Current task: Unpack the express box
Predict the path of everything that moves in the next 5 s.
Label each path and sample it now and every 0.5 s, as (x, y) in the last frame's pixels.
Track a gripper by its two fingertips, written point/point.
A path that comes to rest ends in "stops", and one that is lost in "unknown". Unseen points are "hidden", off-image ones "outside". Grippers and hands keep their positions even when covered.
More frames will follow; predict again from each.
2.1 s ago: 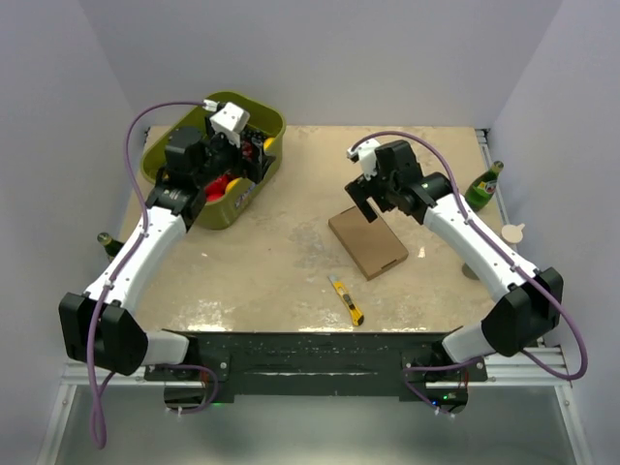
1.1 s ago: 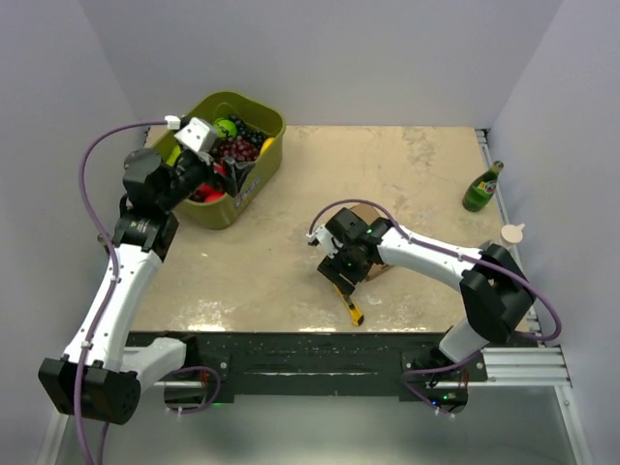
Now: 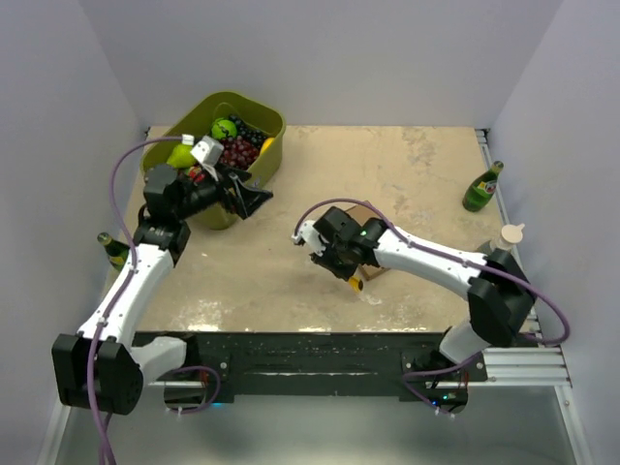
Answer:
yellow utility knife: (344, 271) hidden hidden hidden hidden hidden (333, 220) (337, 211) (336, 210) (326, 204) (323, 199)
robot's left gripper: (251, 175)/(271, 192) (293, 195)/(303, 206) (307, 201)/(314, 212) (316, 202)/(319, 207) (321, 206)/(321, 207) (314, 228)/(314, 229) (317, 217)/(317, 218) (320, 210)/(320, 210) (322, 208)/(322, 208) (304, 201)/(304, 201) (305, 199)/(305, 199)
robot's right gripper: (338, 274)/(341, 268) (334, 226)/(335, 219) (331, 218)/(333, 211) (329, 211)/(331, 204) (332, 212)/(334, 205) (338, 198)/(355, 166) (328, 225)/(331, 207) (328, 224)/(328, 212) (327, 220)/(328, 214) (342, 209)/(345, 202) (336, 201)/(336, 200)

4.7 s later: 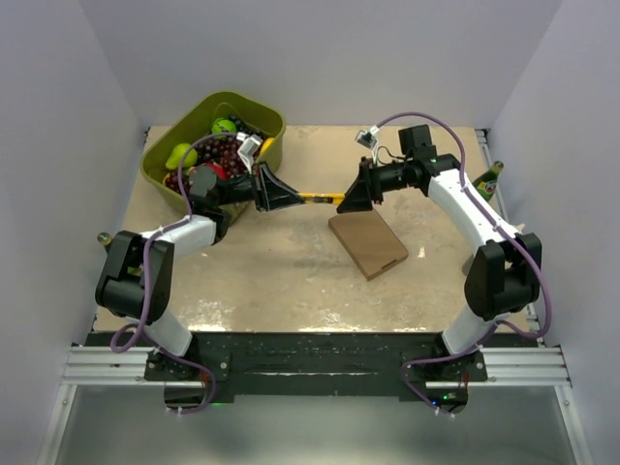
yellow utility knife: (323, 199) (324, 200) (330, 207) (338, 216) (339, 217) (336, 212) (334, 207) stops
robot's left gripper: (304, 198)/(304, 199) (305, 199)/(305, 199) (301, 187)/(306, 205) (323, 214)/(324, 230) (325, 226)/(325, 227) (326, 225)/(326, 225) (323, 216)/(323, 217) (328, 219)/(328, 220) stops
robot's right gripper: (338, 209)/(339, 203) (336, 201)/(336, 201) (351, 207)/(351, 205) (351, 215)/(351, 214) (349, 219)/(349, 217) (340, 224)/(341, 210) (340, 216)/(341, 207) (337, 211)/(338, 204) (336, 211)/(337, 207) stops

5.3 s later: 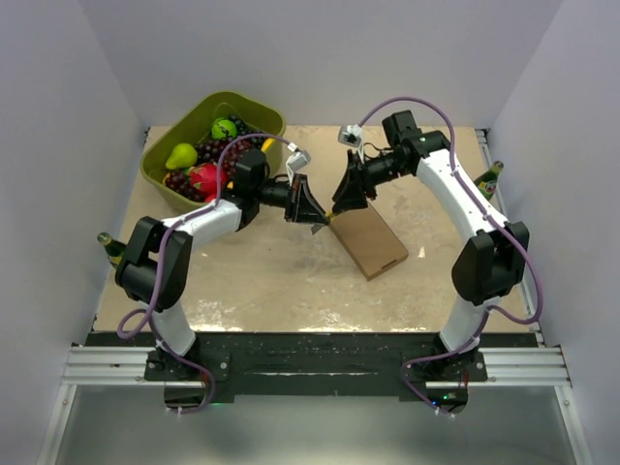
yellow utility knife: (336, 209) (332, 206) (331, 205) (331, 205) (336, 201) (365, 181) (403, 176) (407, 170) (398, 176) (393, 177) (390, 179)
robot's left gripper: (330, 221)/(330, 221) (325, 217)/(325, 217) (325, 215)/(325, 216) (325, 216)/(325, 217) (325, 216)/(325, 217) (301, 187)/(313, 201) (335, 200)/(348, 217) (348, 202)/(355, 215) (356, 220)/(362, 233) stops
robot's right gripper: (333, 209)/(333, 199) (333, 215)/(333, 206) (330, 211)/(331, 206) (329, 210)/(330, 207) (329, 208)/(330, 206) (364, 181)/(367, 179) (397, 175)/(401, 174) (400, 168)/(403, 167) (389, 178)/(392, 177) (380, 184)/(384, 183) (380, 185)/(384, 183)

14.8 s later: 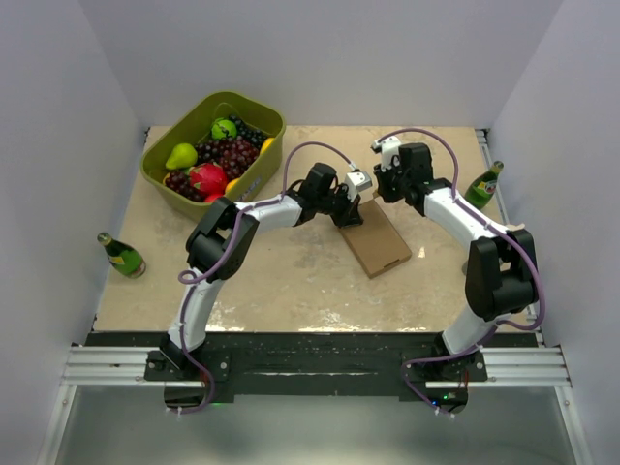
yellow utility knife: (387, 186) (388, 189) (389, 192) (389, 188) (388, 185) (388, 187) (388, 191) (390, 194) (393, 199) (395, 202) (397, 192)
robot's right gripper: (380, 191)/(383, 189) (382, 193)/(385, 191) (382, 195)/(386, 194) (382, 193)/(385, 192) (382, 189)/(385, 188) (381, 191)/(385, 189) (381, 195)/(384, 194) (380, 191)/(384, 190) (383, 200)/(387, 199) (389, 211)/(393, 209) (398, 197)/(402, 195)

